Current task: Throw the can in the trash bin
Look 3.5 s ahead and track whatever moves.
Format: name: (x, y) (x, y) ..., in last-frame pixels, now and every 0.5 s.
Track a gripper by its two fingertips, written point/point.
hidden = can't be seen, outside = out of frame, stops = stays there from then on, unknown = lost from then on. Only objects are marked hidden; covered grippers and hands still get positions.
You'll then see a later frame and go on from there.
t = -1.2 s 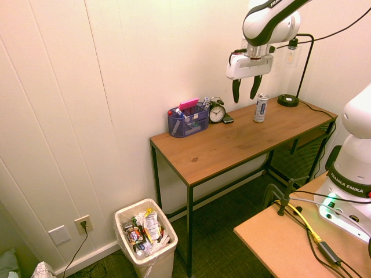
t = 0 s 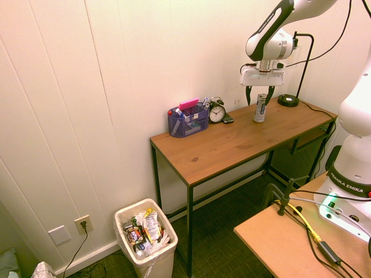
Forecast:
silver drink can: (261, 108) (260, 107) (260, 106) (257, 105) (246, 102) (217, 107) (173, 123) (152, 131)
robot gripper: (249, 105)/(265, 105) (250, 104)/(267, 104) (252, 103)/(267, 104) (254, 104)/(263, 104) (243, 103)/(252, 102) (214, 110)/(225, 107) (170, 127)/(182, 122) (148, 136)/(161, 131)

